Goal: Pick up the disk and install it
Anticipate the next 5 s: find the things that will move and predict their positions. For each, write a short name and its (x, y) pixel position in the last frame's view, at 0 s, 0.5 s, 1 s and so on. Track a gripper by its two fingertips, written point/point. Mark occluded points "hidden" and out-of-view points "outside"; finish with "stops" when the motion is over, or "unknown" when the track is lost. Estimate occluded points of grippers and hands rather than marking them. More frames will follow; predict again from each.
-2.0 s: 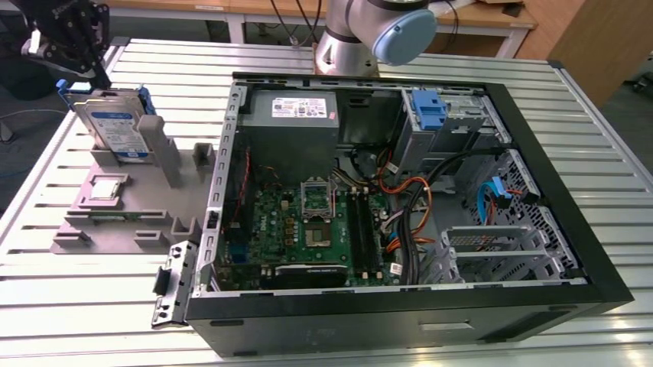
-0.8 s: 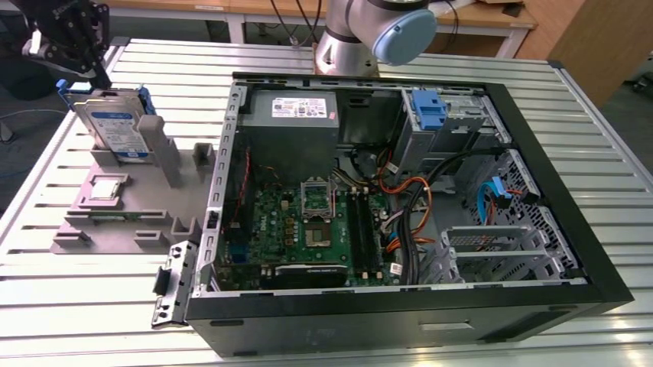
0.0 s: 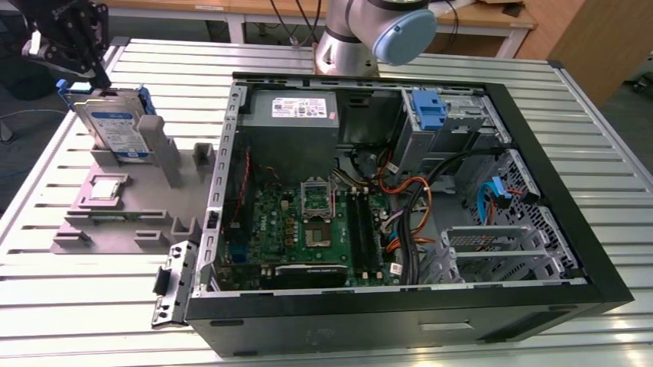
black robot gripper: (102, 90)/(104, 88) (102, 90)/(104, 88) (102, 91)/(104, 89) (101, 91)/(105, 88) (97, 94)/(108, 84) (93, 98)/(111, 79) (92, 99)/(113, 76) stops

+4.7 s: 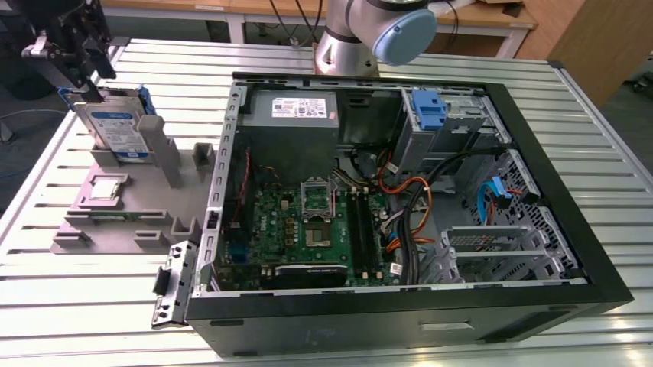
black robot gripper: (95, 102)/(109, 79) (95, 103)/(109, 80) (96, 104)/(109, 81) (96, 105)/(109, 82) (97, 108)/(111, 84) (99, 110)/(112, 87) stops

